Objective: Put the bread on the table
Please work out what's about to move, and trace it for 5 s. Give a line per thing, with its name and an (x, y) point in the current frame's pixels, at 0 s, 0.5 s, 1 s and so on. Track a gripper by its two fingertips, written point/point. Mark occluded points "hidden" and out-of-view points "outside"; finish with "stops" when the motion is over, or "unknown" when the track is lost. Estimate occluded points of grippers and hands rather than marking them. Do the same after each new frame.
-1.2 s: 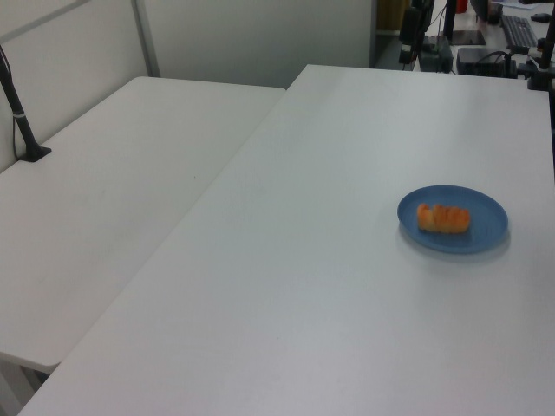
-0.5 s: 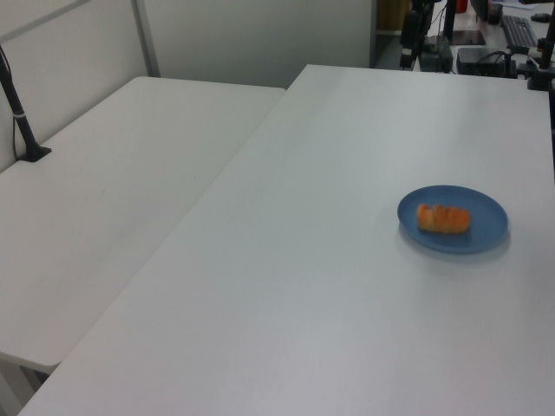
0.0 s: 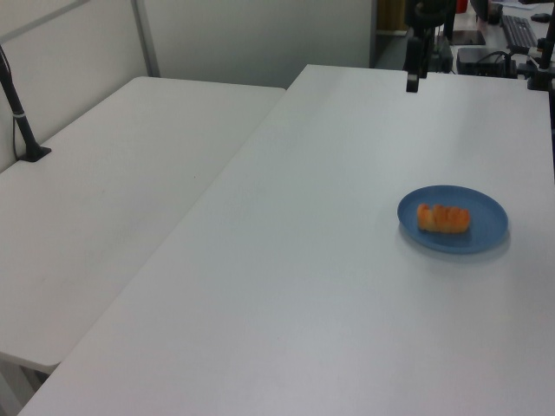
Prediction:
golden bread roll: (444, 219) (444, 219) (444, 219) (444, 219) (444, 219) (444, 219) (445, 215) (438, 198) (406, 163) (359, 136) (328, 148)
gripper: (420, 79)/(412, 93) (436, 130)/(433, 146) (456, 164)/(456, 183) (462, 191)/(466, 213) (451, 199)/(457, 223) (442, 206)/(447, 229) (444, 214)/(447, 225) (445, 203)/(447, 213) (410, 155)/(410, 164) (362, 134)/(360, 143) (315, 147)/(312, 156)

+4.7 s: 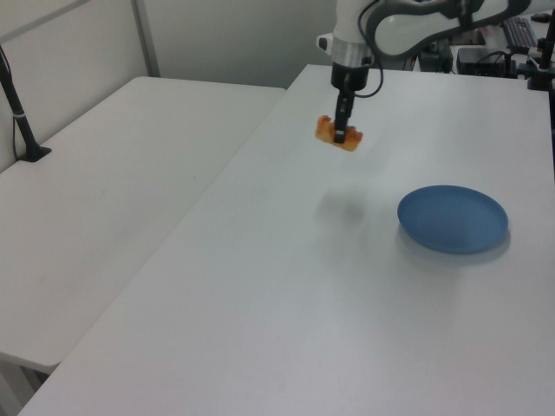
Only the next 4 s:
golden bread roll: (339, 133) (318, 159) (303, 175) (298, 179) (295, 182) stops
gripper: (340, 134)/(338, 142) (309, 162)/(306, 171) (303, 174)/(300, 183) (301, 177)/(297, 188) (300, 162)/(293, 182) (327, 117)/(319, 136) (391, 50)/(376, 62) (435, 35)/(416, 47) (449, 48)/(435, 62)

